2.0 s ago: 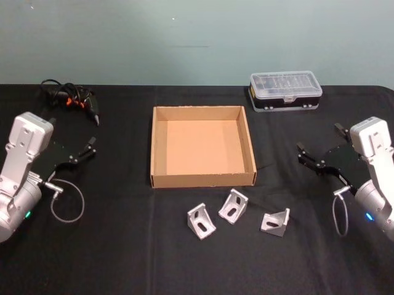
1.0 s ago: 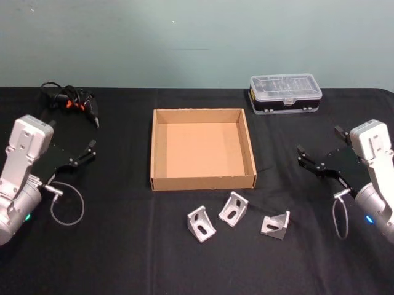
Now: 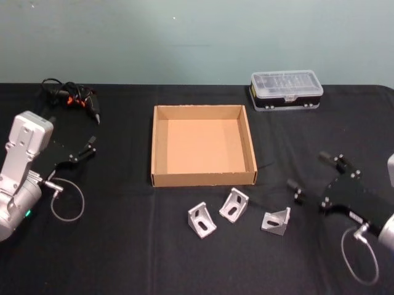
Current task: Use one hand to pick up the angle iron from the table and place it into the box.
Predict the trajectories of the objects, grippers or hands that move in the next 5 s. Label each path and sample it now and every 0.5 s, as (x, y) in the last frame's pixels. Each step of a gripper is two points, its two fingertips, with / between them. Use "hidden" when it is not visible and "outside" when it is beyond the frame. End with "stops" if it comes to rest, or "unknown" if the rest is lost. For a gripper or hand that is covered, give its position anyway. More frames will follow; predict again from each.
silver angle bracket: (276, 223) (276, 223) (276, 223) (276, 223) (276, 224) (274, 215) (272, 193) (250, 155) (227, 136) (221, 141) (221, 141)
robot's right gripper: (292, 183)/(323, 157) (285, 232)/(308, 199) (275, 240)/(296, 210) (268, 236)/(289, 205) (269, 234)/(287, 207) (273, 228)/(283, 213) (273, 210)/(283, 196) (248, 160)/(259, 147) (224, 139)/(235, 128) (217, 142)/(228, 133) (217, 143)/(228, 133)

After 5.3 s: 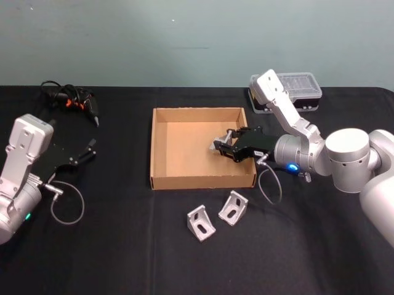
silver angle bracket: (234, 206) (234, 206) (234, 206) (234, 206) (234, 206) (234, 206) (234, 206) (234, 206) (234, 206) (234, 207) (228, 196)
robot's right gripper: (217, 143)/(228, 133) (216, 144)/(230, 131) (212, 148)/(234, 128) (213, 151)/(236, 128) (230, 185)/(254, 162) (232, 212)/(256, 187) (228, 212)/(251, 187) (227, 212)/(250, 188) (231, 207)/(245, 192) (238, 201)/(241, 198) (236, 195)/(238, 192)

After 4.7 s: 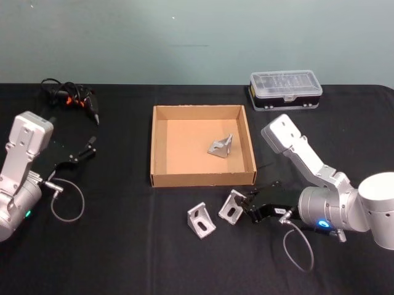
silver angle bracket: (233, 207) (225, 188) (205, 152) (202, 152) (199, 152) stops
robot's right gripper: (239, 201)/(241, 198) (232, 182)/(235, 180) (211, 146)/(213, 144) (200, 139)/(203, 137) (198, 140)/(201, 137) (193, 143)/(204, 134) (187, 148)/(210, 129) (191, 150)/(216, 128) (202, 180)/(228, 154) (201, 215)/(227, 185) (190, 226)/(216, 197)

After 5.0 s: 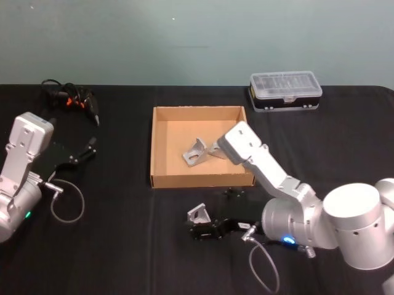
silver angle bracket: (201, 221) (201, 221) (201, 221) (200, 221) (200, 221) (200, 221) (206, 179) (211, 138) (214, 128) (209, 125) (205, 126)
robot's right gripper: (190, 226)/(216, 197) (185, 228)/(211, 200) (179, 227)/(205, 199) (179, 226)/(204, 199) (184, 220)/(199, 205) (185, 218)/(197, 206) (183, 182)/(195, 169) (195, 133)/(208, 123) (200, 122)/(213, 113) (197, 119)/(209, 111) (194, 120)/(210, 109)

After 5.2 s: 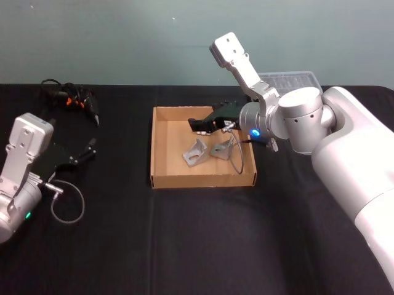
robot's right gripper: (192, 122)/(213, 108) (190, 124)/(216, 106) (194, 130)/(220, 111) (207, 139)/(235, 118) (219, 153)/(250, 133) (220, 154)/(251, 134) (270, 150)/(304, 131) (300, 147)/(335, 128) stops

